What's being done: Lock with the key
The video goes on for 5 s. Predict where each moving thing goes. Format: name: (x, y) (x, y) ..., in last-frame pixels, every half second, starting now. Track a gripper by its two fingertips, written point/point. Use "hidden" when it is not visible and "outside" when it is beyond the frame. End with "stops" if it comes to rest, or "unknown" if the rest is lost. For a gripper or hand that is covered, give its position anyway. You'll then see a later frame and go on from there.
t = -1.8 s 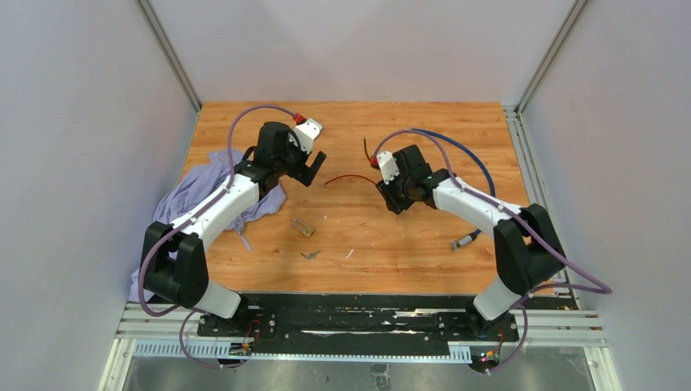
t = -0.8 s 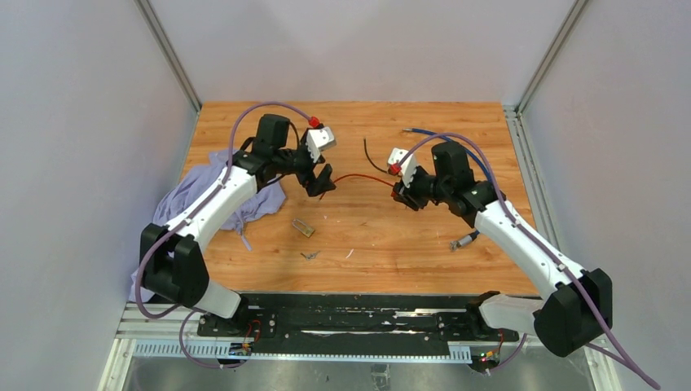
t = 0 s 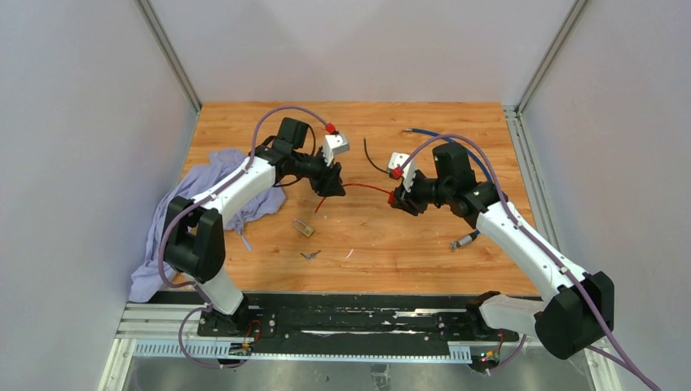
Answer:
red cable padlock: (364, 192) (365, 184) (366, 180) (368, 179) (370, 179) (370, 179) (369, 178) (367, 176) (368, 180) (370, 186) (370, 189)
robot's left gripper: (341, 183)/(346, 193) (353, 182)/(353, 182) (358, 172)/(358, 173) (359, 173)/(359, 174) (359, 173)/(359, 174) (359, 174)/(359, 174) (359, 173)/(359, 174) (357, 169)/(358, 171) (349, 166)/(352, 177) (335, 198)/(335, 208) (333, 203)/(332, 212)

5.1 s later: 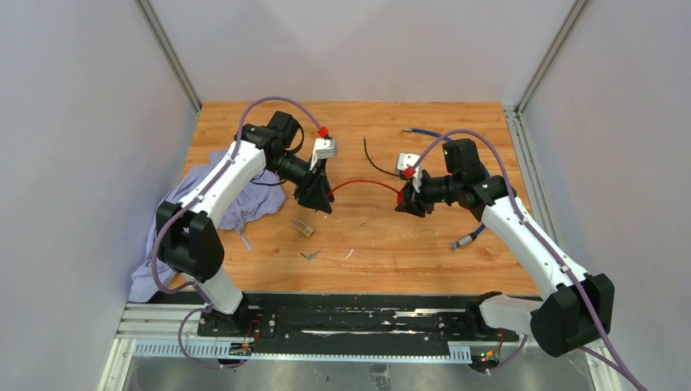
red cable padlock: (370, 189) (369, 191) (371, 182) (376, 169) (380, 158) (383, 166) stops
robot's left gripper: (333, 200)/(332, 210) (333, 201)/(333, 205) (346, 199)/(346, 200) (359, 186)/(359, 186) (373, 160)/(373, 160) (390, 167)/(390, 168) stops
robot's right gripper: (396, 207)/(398, 196) (397, 208)/(399, 197) (390, 201)/(393, 190) (386, 196)/(389, 186) (379, 191)/(382, 181) (373, 198)/(375, 188) (371, 199)/(372, 189) (370, 200)/(371, 191) (370, 198)/(372, 190) (370, 195)/(372, 186) (375, 191)/(377, 183)

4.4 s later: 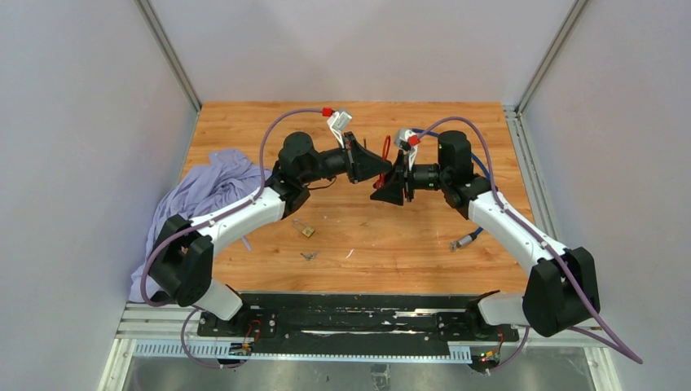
robot's left gripper: (391, 165)/(392, 165) (389, 166)/(389, 167) (388, 165)/(388, 165) (389, 167)/(389, 167) (388, 171)/(390, 172) (382, 175)/(389, 178) (383, 177)/(390, 181) (377, 171)/(385, 175) (381, 171)/(382, 172) stops
robot's right gripper: (370, 195)/(372, 187) (374, 193)/(376, 185) (375, 190)/(378, 182) (380, 190)/(384, 182) (386, 187)/(391, 180) (385, 185)/(390, 177) (385, 183)/(391, 175) (380, 187)/(385, 178) (376, 191)/(380, 182) stops

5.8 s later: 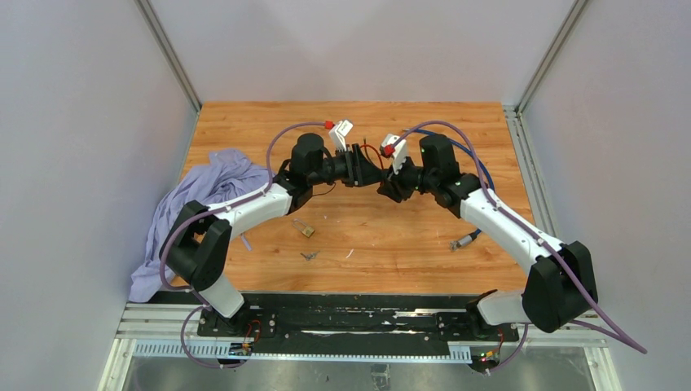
robot's left gripper: (381, 176)/(387, 176) (380, 177)/(386, 177) (379, 177)/(382, 176) (376, 173)/(378, 173) (371, 167)/(371, 167) (373, 164)/(373, 164) stops
robot's right gripper: (378, 189)/(384, 180) (374, 191)/(379, 182) (372, 191)/(378, 182) (372, 192)/(381, 178) (371, 194)/(382, 177) (386, 189)/(394, 172) (385, 191)/(388, 181) (384, 188)/(390, 174) stops

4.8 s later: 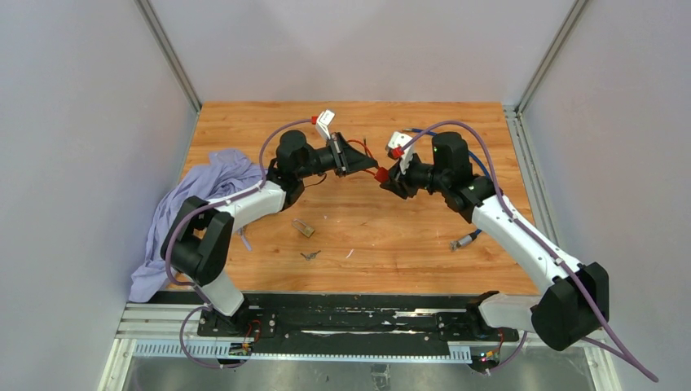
red cable padlock: (371, 163) (371, 164) (374, 163) (369, 157) (365, 154) (363, 151) (359, 146) (365, 147) (370, 151) stops

